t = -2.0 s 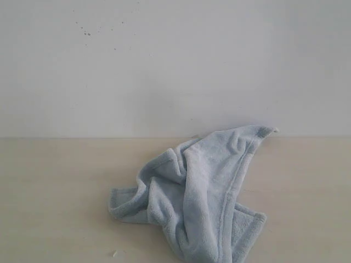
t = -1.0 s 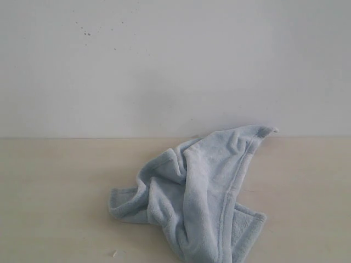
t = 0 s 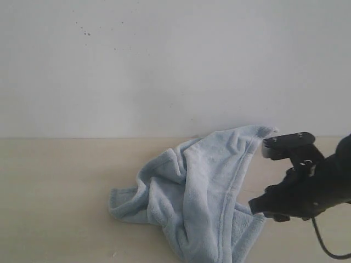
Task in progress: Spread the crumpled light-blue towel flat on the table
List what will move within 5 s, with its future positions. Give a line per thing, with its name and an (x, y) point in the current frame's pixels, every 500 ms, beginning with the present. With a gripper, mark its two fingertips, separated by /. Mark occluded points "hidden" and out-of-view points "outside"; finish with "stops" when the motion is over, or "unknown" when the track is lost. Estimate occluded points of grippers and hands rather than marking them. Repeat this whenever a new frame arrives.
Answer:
light-blue towel: (199, 195) (201, 196) (218, 201) (266, 200) (286, 195) (281, 211) (272, 212) stops
robot's right gripper: (263, 211)/(287, 206) (247, 229)/(259, 226) outside (316, 164)/(318, 163) outside (346, 161)/(348, 160) (243, 262)/(268, 249) (258, 262)/(282, 244) outside outside outside

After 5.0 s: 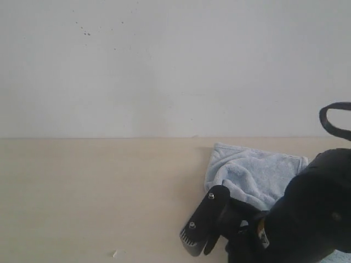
robot's left gripper: outside outside outside outside outside outside outside outside outside outside (87, 203)/(88, 204)
robot's right gripper: outside outside outside outside (283, 195)/(284, 193) outside stops

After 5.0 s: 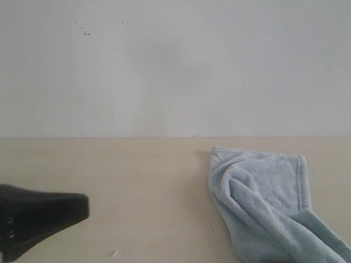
light-blue towel: (270, 214) (270, 214) (270, 214) (271, 214) (271, 214) (271, 215) (271, 215) (264, 215) (246, 216) (233, 217) (221, 218)
robot's left gripper: (87, 203)/(88, 204) (232, 194)/(237, 199) (279, 171)/(299, 188) (283, 205)/(302, 223) (291, 232)/(293, 234) (253, 227)/(256, 229) (245, 184)/(250, 187) (242, 199)/(247, 203) (205, 197)/(210, 200) (172, 206)/(177, 210) (171, 173)/(175, 177)

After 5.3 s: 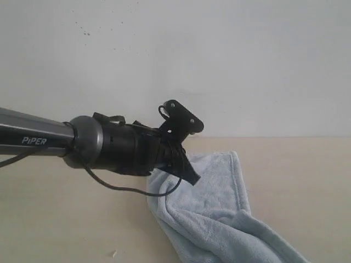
light-blue towel: (214, 218) (213, 218) (213, 218) (213, 218) (213, 218) (213, 218) (177, 222) (155, 224) (151, 223) stops
robot's left gripper: (174, 149)/(178, 153) (190, 167)/(194, 171) (156, 163)/(159, 167) (144, 129)/(147, 132) (203, 142)/(206, 145) (201, 174)/(204, 177) (108, 175)/(110, 178) (150, 198)/(152, 200) (152, 164)/(155, 166) (141, 156)/(162, 164) (154, 167)/(164, 172)

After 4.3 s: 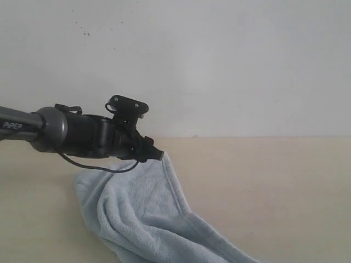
light-blue towel: (149, 222) (149, 222) (149, 222) (149, 221) (152, 222) (154, 222) (154, 222) (153, 222) (167, 228) (157, 235) (144, 245)
robot's left gripper: (130, 143)/(152, 151) (145, 162)/(165, 170) (149, 168)/(152, 170) (118, 132)/(121, 133) (142, 157)/(160, 169) (144, 156)/(162, 167) (140, 162)/(159, 168) (151, 169)/(153, 170) (128, 160)/(130, 160) (52, 119)/(55, 120) outside

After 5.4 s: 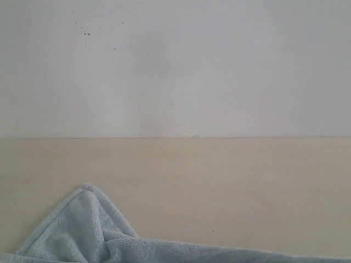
light-blue towel: (132, 248) (131, 249) (131, 249) (129, 249) (126, 249) (110, 245) (136, 224) (179, 212) (186, 249) (189, 255) (189, 255)
robot's left gripper: outside (1, 254)/(29, 261) outside outside outside (6, 216)/(9, 216) outside outside outside outside outside
robot's right gripper: outside outside outside outside outside outside outside outside outside (338, 169)/(340, 169) (320, 155)/(321, 155)

